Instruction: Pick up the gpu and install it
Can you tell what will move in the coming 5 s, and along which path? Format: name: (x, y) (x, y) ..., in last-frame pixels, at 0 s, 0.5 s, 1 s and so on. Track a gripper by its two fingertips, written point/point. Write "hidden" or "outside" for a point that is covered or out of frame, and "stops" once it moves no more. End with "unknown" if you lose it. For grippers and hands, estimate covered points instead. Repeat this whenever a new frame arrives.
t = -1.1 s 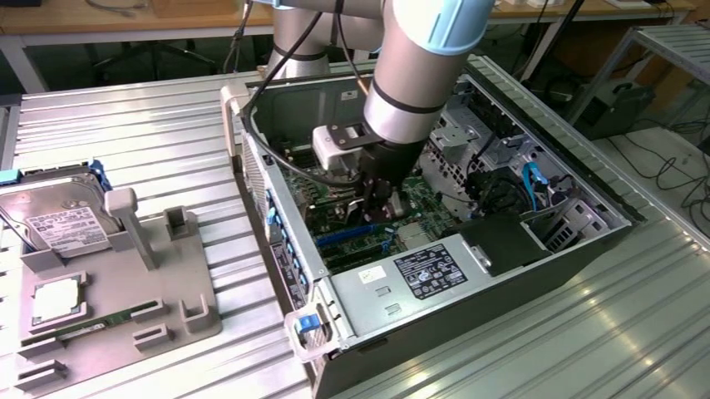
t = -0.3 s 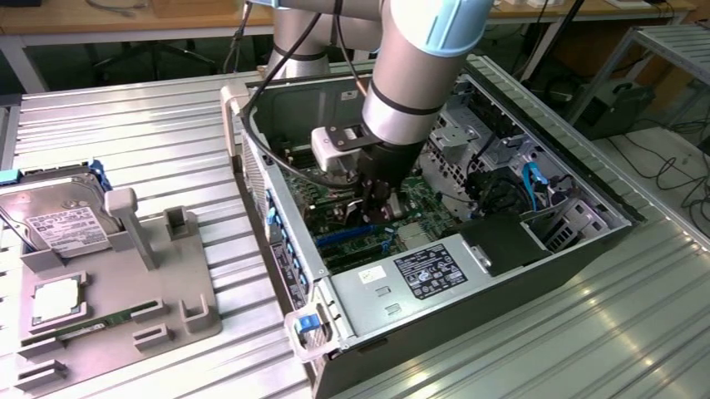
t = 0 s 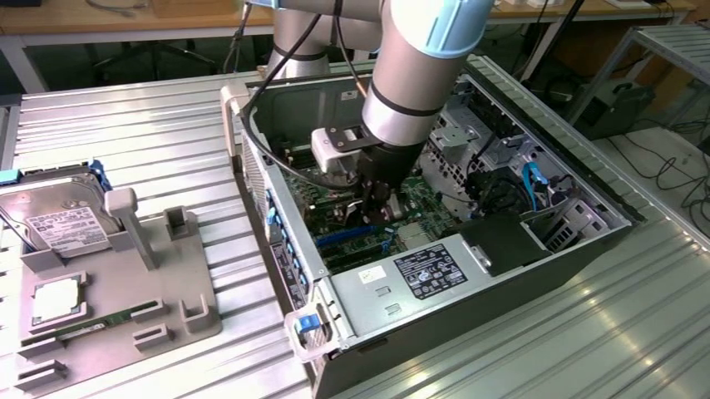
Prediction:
dark graphics card: (356, 215) (355, 217) (354, 218) (353, 218) (352, 220) (351, 222) (351, 224) (350, 226) stops
gripper: (358, 214)/(363, 224) (358, 216)/(363, 226) (356, 218)/(361, 228) (355, 216)/(360, 226) (354, 217)/(359, 227) (354, 218)/(359, 228) (352, 221)/(357, 231) (351, 222)/(356, 232) stops

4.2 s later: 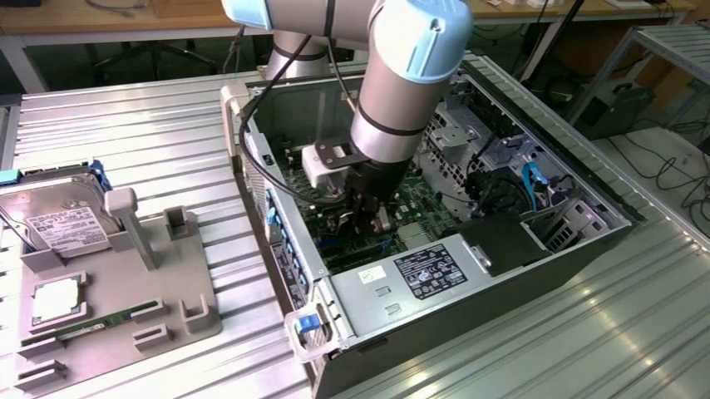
gripper: (350, 225)/(355, 235) (350, 226)/(355, 236) (349, 229)/(354, 238) (349, 230)/(353, 240) (349, 230)/(353, 240) (348, 230)/(353, 240) (348, 230)/(353, 239) (348, 230)/(353, 239) (348, 229)/(353, 239) (350, 222)/(357, 235) (353, 211)/(360, 225)

